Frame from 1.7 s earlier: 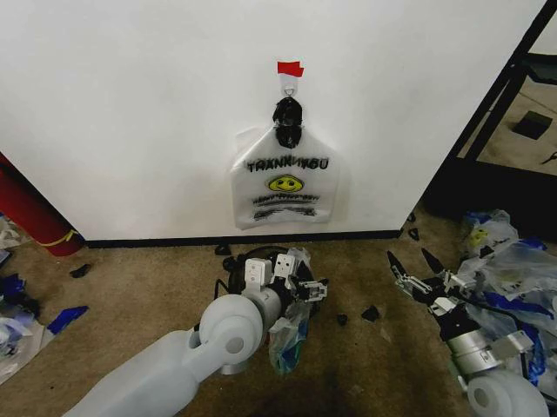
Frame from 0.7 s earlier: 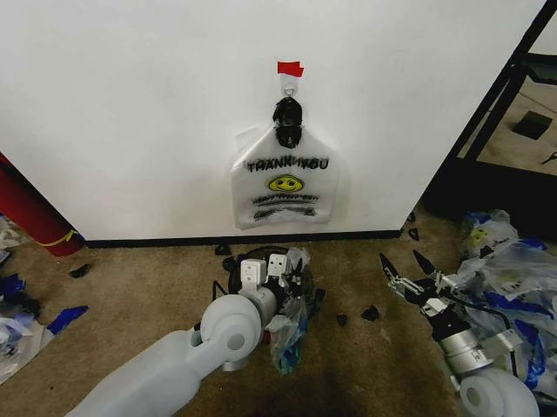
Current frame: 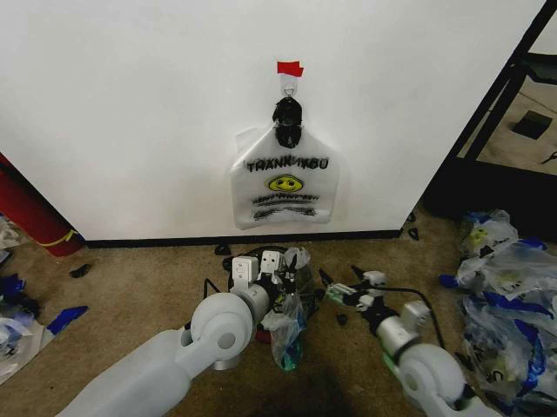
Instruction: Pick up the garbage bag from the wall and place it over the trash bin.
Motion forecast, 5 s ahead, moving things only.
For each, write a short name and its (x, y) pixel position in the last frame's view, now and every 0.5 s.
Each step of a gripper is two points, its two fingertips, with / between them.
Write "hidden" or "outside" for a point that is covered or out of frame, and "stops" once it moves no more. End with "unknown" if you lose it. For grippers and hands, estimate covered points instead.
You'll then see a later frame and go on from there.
clear plastic smiley bag with blue edge: (288, 310) (287, 308) (287, 308) (291, 308) (295, 304) (296, 298) (297, 293) (296, 293) stops
robot's left gripper: (295, 270)/(295, 270) (294, 266)/(294, 266) (290, 267)/(290, 267) (288, 267)/(288, 267) (274, 260)/(274, 260) (249, 267)/(249, 267) (255, 267)/(268, 270) (271, 237)/(302, 248) (276, 245)/(297, 254) (278, 254)/(283, 256) (278, 252)/(278, 252)
robot's right gripper: (352, 265)/(325, 269) (331, 271)/(302, 273) (318, 274)/(297, 275) (306, 281)/(302, 281) (310, 279)/(309, 279) (315, 278)/(314, 278) stops

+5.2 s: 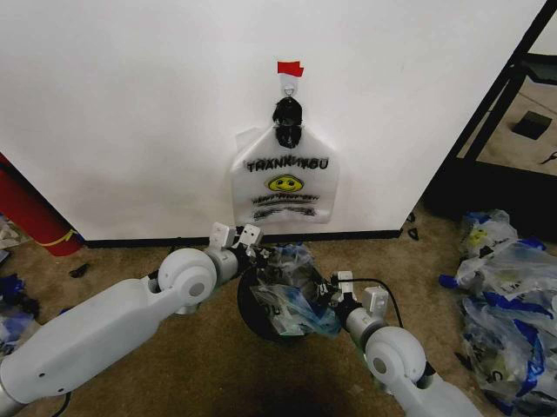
clear plastic smiley bag with blue edge: (292, 293) (289, 290) (285, 281) (282, 281) (282, 280) (288, 280) (290, 282) (292, 281) stops
red trash bin with black rim: (279, 297) (278, 299) (277, 293) (279, 289) (281, 285) (286, 283) (287, 287) (288, 286) (289, 284) stops
robot's left gripper: (271, 248)/(271, 248) (249, 245)/(250, 245) (234, 246)/(234, 246) (227, 257)/(227, 257) (216, 243)/(230, 247) (266, 253)/(298, 273) (291, 250)/(317, 272) (294, 277)/(310, 294) (301, 286)/(303, 289) (296, 289)/(297, 289) (281, 306)/(281, 306)
robot's right gripper: (314, 279)/(313, 279) (312, 276)/(312, 276) (313, 267)/(313, 267) (313, 263)/(313, 263) (315, 262)/(315, 262) (319, 259)/(318, 259) (318, 260)/(318, 260) (318, 259)/(318, 259) (319, 258)/(319, 258) (322, 257)/(322, 257) (325, 256)/(325, 256)

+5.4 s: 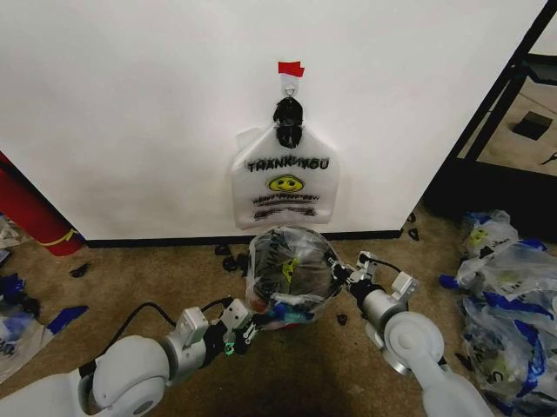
robot's left gripper: (266, 316)/(267, 316) (248, 305)/(248, 305) (240, 304)/(250, 315) (242, 260)/(272, 275) (240, 252)/(258, 251) (243, 255)/(251, 254) (249, 257)/(249, 257) (244, 254)/(244, 254) (239, 264)/(239, 264) (241, 268)/(242, 268) (216, 251)/(232, 251)

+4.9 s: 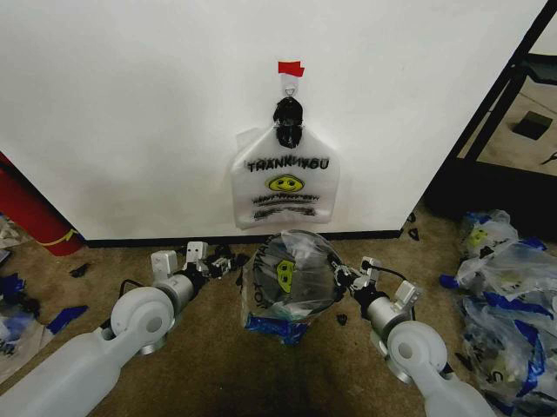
robot's left gripper: (221, 255)/(234, 254) (249, 251)/(271, 255) (293, 260)/(295, 260) (295, 260)/(295, 260) (301, 263)/(301, 263) (291, 267)/(292, 267) (293, 268)/(293, 268) (297, 270)/(297, 270) (296, 273)/(296, 273) (302, 274)/(302, 274) (297, 265)/(297, 265)

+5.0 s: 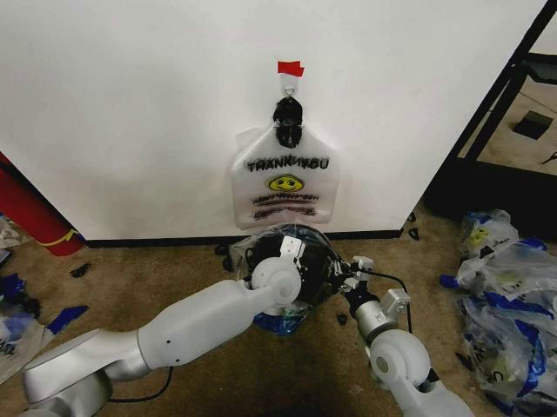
clear plastic smiley bag with blue edge: (285, 277) (284, 278) (283, 279) (282, 280) (282, 280) (281, 280) (283, 278) (286, 275) (292, 270) (303, 260) (304, 259)
red trash bin with black rim: (291, 275) (290, 276) (289, 277) (289, 277) (288, 277) (287, 277) (289, 276) (291, 274) (297, 270) (310, 263) (311, 262)
robot's left gripper: (297, 265)/(297, 265) (304, 261)/(304, 261) (304, 267)/(304, 267) (302, 270)/(302, 270) (309, 284)/(309, 284) (311, 285)/(311, 285) (309, 274)/(309, 274) (308, 272)/(308, 272) (310, 250)/(310, 250) (264, 241)/(280, 240) (261, 291)/(286, 284)
robot's right gripper: (328, 249)/(327, 249) (325, 251)/(325, 251) (323, 252)/(323, 252) (324, 250)/(324, 250) (322, 251)/(321, 251) (321, 251)/(320, 251) (318, 250)/(318, 250) (322, 252)/(322, 252) (333, 251)/(333, 251) (349, 252)/(349, 252) (350, 253)/(350, 253)

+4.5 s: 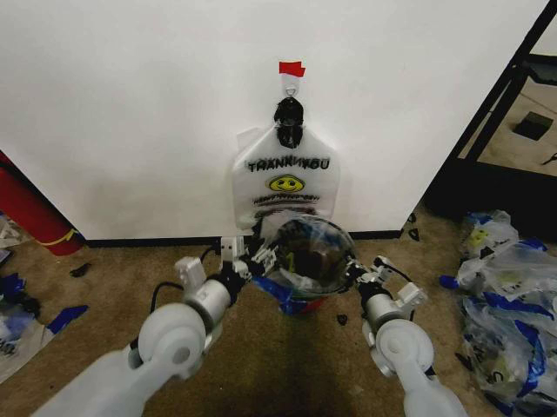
clear plastic smiley bag with blue edge: (303, 260) (304, 259) (304, 259) (305, 258) (306, 258) (306, 258) (304, 259) (303, 260) (299, 263) (287, 272) (275, 281)
red trash bin with black rim: (310, 263) (311, 262) (313, 262) (312, 262) (310, 263) (309, 263) (306, 264) (305, 265) (302, 268) (291, 276) (280, 284)
robot's left gripper: (264, 241)/(280, 240) (261, 291)/(286, 284) (263, 298)/(286, 291) (272, 294)/(281, 291) (270, 288)/(270, 288) (267, 283)/(267, 283) (265, 286)/(265, 286) (257, 288)/(267, 286) (242, 293)/(267, 291) (215, 270)/(245, 265) (180, 244)/(217, 244)
robot's right gripper: (349, 252)/(349, 252) (350, 253)/(350, 253) (352, 253)/(352, 252) (351, 252)/(351, 252) (351, 253)/(351, 253) (349, 254)/(349, 254) (347, 255)/(346, 255) (347, 256)/(347, 256) (350, 255)/(349, 255) (329, 261)/(328, 261) (315, 269)/(315, 269)

